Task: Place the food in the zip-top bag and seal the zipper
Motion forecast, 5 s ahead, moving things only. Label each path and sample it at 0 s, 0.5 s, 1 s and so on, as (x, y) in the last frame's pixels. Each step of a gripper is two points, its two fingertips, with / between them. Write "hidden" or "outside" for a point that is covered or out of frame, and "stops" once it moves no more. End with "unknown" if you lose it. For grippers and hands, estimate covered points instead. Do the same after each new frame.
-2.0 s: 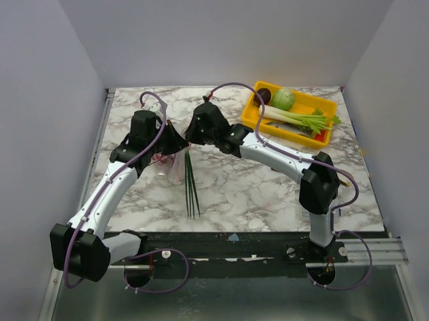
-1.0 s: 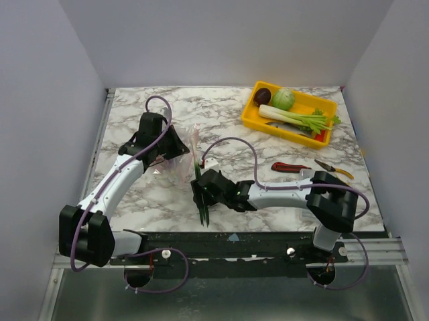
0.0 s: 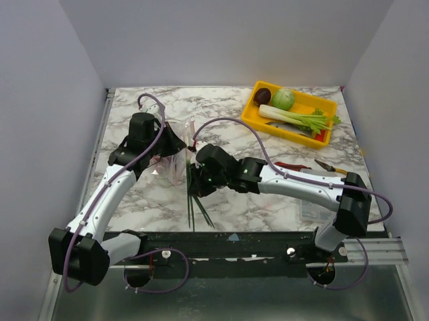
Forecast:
clear zip-top bag: (174, 152) (175, 151) (175, 152) (175, 152) (176, 152) (180, 152) (183, 152) (153, 132) (163, 151) (169, 151) (172, 152)
green onion: (193, 187) (196, 175) (185, 166) (179, 163) (180, 163) (183, 163) (187, 163) (160, 151) (166, 164) (169, 165) (171, 167)
red white-spotted mushroom: (158, 159) (161, 159) (164, 159) (165, 159) (168, 160) (180, 167) (192, 175) (139, 156) (151, 173) (154, 172) (156, 172)
robot's left gripper: (186, 144)/(186, 144) (183, 142)/(183, 142) (182, 139)/(182, 139) (181, 140)/(181, 140) (182, 141)/(182, 141) (155, 117)/(155, 117) (164, 135)/(164, 135) (150, 125)/(150, 125) (162, 136)/(162, 136) (176, 135)/(176, 135) (183, 138)/(183, 138)
robot's right gripper: (190, 194)/(190, 194) (197, 183)/(197, 183) (176, 152)/(182, 158) (186, 143)/(195, 148) (185, 163)/(187, 163) (173, 134)/(173, 134) (170, 132)/(170, 132) (167, 131)/(167, 131) (181, 154)/(183, 154) (220, 106)/(235, 110) (269, 88)/(286, 99)

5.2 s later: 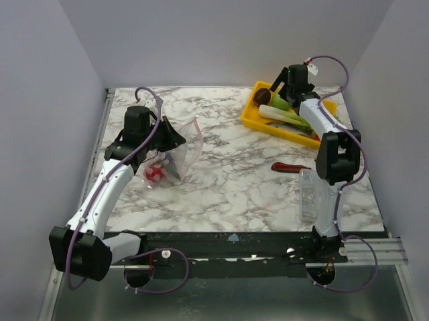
clear zip-top bag: (172, 152) (177, 155) (177, 156) (177, 156) (177, 156) (174, 155) (173, 154) (173, 155) (178, 152) (181, 154) (184, 157)
green onion: (172, 168) (173, 172) (173, 173) (173, 173) (172, 173) (172, 172) (172, 170) (179, 170) (181, 165) (182, 170) (183, 177)
green cabbage: (282, 100) (282, 100) (284, 92) (287, 81) (252, 88) (203, 141) (194, 143) (199, 142) (195, 140) (192, 149) (192, 158)
red white-spotted mushroom: (156, 173) (156, 173) (156, 173) (156, 173) (156, 173) (157, 172) (158, 172) (159, 171) (167, 172) (168, 173) (172, 173)
robot's left gripper: (185, 140)/(185, 140) (194, 146)/(194, 146) (194, 146)/(194, 146) (193, 146)/(193, 146) (192, 146)/(192, 146) (188, 143)/(188, 143) (184, 141)/(184, 141) (184, 140)/(184, 140) (183, 137)/(183, 137) (185, 139)/(185, 139) (184, 142)/(184, 142)
robot's right gripper: (274, 86)/(291, 97) (276, 90)/(293, 100) (279, 93)/(291, 100) (288, 87)/(288, 88) (259, 85)/(261, 85) (202, 144)/(205, 144) (196, 143)/(200, 143) (202, 142)/(207, 143) (197, 142)/(202, 142) (192, 148)/(195, 146) (197, 160)/(199, 157)

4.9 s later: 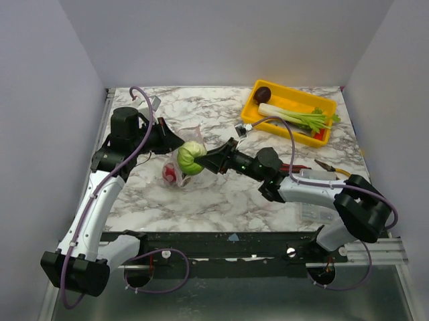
clear zip-top bag: (184, 156) (182, 156) (179, 155) (178, 153) (178, 153) (197, 144) (195, 143) (183, 143) (179, 144) stops
green onion: (183, 177) (183, 172) (182, 165) (180, 168) (179, 166) (201, 148) (202, 151) (186, 160) (180, 164) stops
green cabbage: (192, 158) (191, 155) (188, 152) (188, 152) (186, 150) (190, 145) (189, 145) (177, 146) (170, 148) stops
red white-spotted mushroom: (172, 173) (170, 169) (168, 165) (168, 165) (169, 168) (199, 171) (201, 173) (184, 175) (173, 177) stops
robot's left gripper: (184, 142)/(184, 142) (186, 139)/(186, 139) (184, 137)/(184, 137) (185, 135)/(185, 135) (181, 135)/(181, 135) (170, 130)/(170, 130) (172, 124)/(172, 124) (164, 123)/(164, 123) (170, 125)/(170, 125) (178, 127)/(178, 127) (178, 127)/(178, 127)
robot's right gripper: (196, 159)/(198, 157) (191, 151)/(196, 150) (180, 148)/(200, 144) (192, 144)/(215, 142) (194, 149)/(213, 148) (223, 105)/(241, 110) (207, 113)/(221, 109) (211, 88)/(229, 85) (259, 80)/(276, 90) (260, 79)/(274, 89) (259, 88)/(269, 97)

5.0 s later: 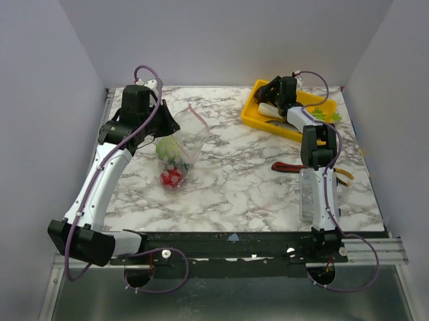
dark red apple: (262, 95) (266, 81) (242, 89) (205, 123) (195, 142) (186, 159) stops
bunch of green grapes: (316, 119) (316, 119) (316, 119) (316, 119) (316, 119) (316, 119) (316, 119) (316, 119) (313, 119) (310, 118) (307, 116)
celery stalk: (298, 116) (298, 116) (298, 116) (298, 116) (298, 116) (298, 116) (298, 116) (298, 116) (298, 115) (297, 111) (296, 107)
robot's right gripper: (260, 89)/(268, 96) (264, 79)/(271, 86) (241, 79)/(250, 80) (196, 122)/(205, 109) (187, 130)/(200, 111) (200, 115)/(219, 105) (273, 88)/(290, 98) (301, 109)/(310, 125) (298, 102)/(305, 117) (293, 89)/(304, 102) (310, 107)/(319, 117)

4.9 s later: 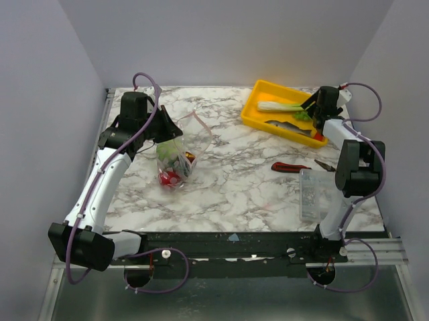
clear zip-top bag: (182, 148) (182, 148) (183, 148) (182, 148) (183, 150) (183, 151) (183, 153) (182, 154) (183, 156) (189, 158) (190, 157)
green onion: (182, 167) (182, 167) (182, 167) (181, 167) (180, 168) (180, 169) (180, 171) (181, 172) (183, 172) (191, 172) (191, 173)
green cabbage: (170, 150) (170, 150) (170, 150) (170, 150) (172, 150) (174, 150) (175, 150) (175, 150) (178, 149) (190, 149) (188, 151)
bunch of green grapes: (307, 116) (306, 116) (306, 114) (307, 115) (313, 110) (289, 111) (251, 113) (212, 115) (192, 127) (187, 124) (185, 134)
red white-spotted mushroom: (170, 178) (170, 178) (170, 178) (170, 178) (169, 178) (169, 179) (170, 179) (171, 179) (172, 179) (184, 181) (182, 181)
robot's right gripper: (308, 104)/(319, 115) (308, 114)/(314, 124) (307, 109)/(311, 117) (309, 113)/(309, 113) (316, 105)/(316, 105) (319, 99)/(319, 100) (282, 91)/(282, 91) (213, 112)/(213, 112) (191, 130)/(192, 130) (185, 126)/(186, 126) (179, 136)/(185, 131)

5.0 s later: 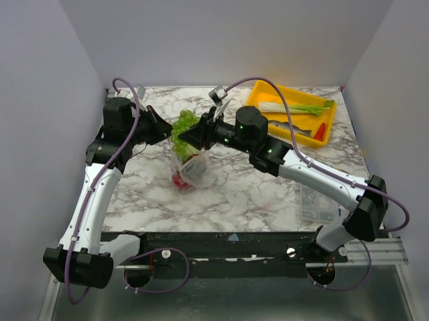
bunch of green grapes: (184, 133) (188, 143) (190, 149) stops
red-orange carrot: (320, 132) (320, 132) (320, 132) (320, 132) (320, 132) (320, 133) (318, 130) (315, 112) (301, 103) (234, 109) (197, 123)
robot's right gripper: (179, 135)/(184, 132) (179, 136)/(193, 126) (188, 122)/(206, 114) (264, 80)/(284, 87) (298, 97)/(311, 109) (308, 118)/(323, 126) (313, 131)/(321, 135) (312, 114)/(316, 116) (310, 95)/(314, 97) (220, 105)/(224, 104) (191, 124)/(194, 121)

